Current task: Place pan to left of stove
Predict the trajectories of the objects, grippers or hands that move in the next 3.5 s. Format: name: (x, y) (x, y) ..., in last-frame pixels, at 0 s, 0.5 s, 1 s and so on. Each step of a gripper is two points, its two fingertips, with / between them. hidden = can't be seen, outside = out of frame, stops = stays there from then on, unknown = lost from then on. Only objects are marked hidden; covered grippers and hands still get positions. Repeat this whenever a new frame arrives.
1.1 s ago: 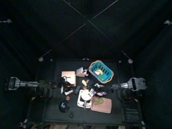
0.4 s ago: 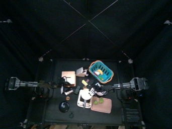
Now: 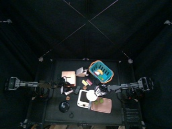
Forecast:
white pan with gray handle: (92, 97) (90, 98) (80, 104) (77, 105) (74, 105) (72, 106) stops
left gripper: (74, 85)/(71, 78) (74, 84)/(71, 78) (70, 81)/(64, 75) (70, 82)/(66, 77) (69, 83)/(67, 79) (69, 86)/(68, 82) (67, 90)/(67, 86) (66, 93)/(66, 89)
right gripper: (95, 95)/(96, 96) (95, 96)/(96, 96) (83, 102)/(84, 103) (80, 103)/(81, 104) (76, 104)/(77, 105) (74, 104)/(76, 106) (77, 103)/(79, 106) (78, 102)/(82, 106)

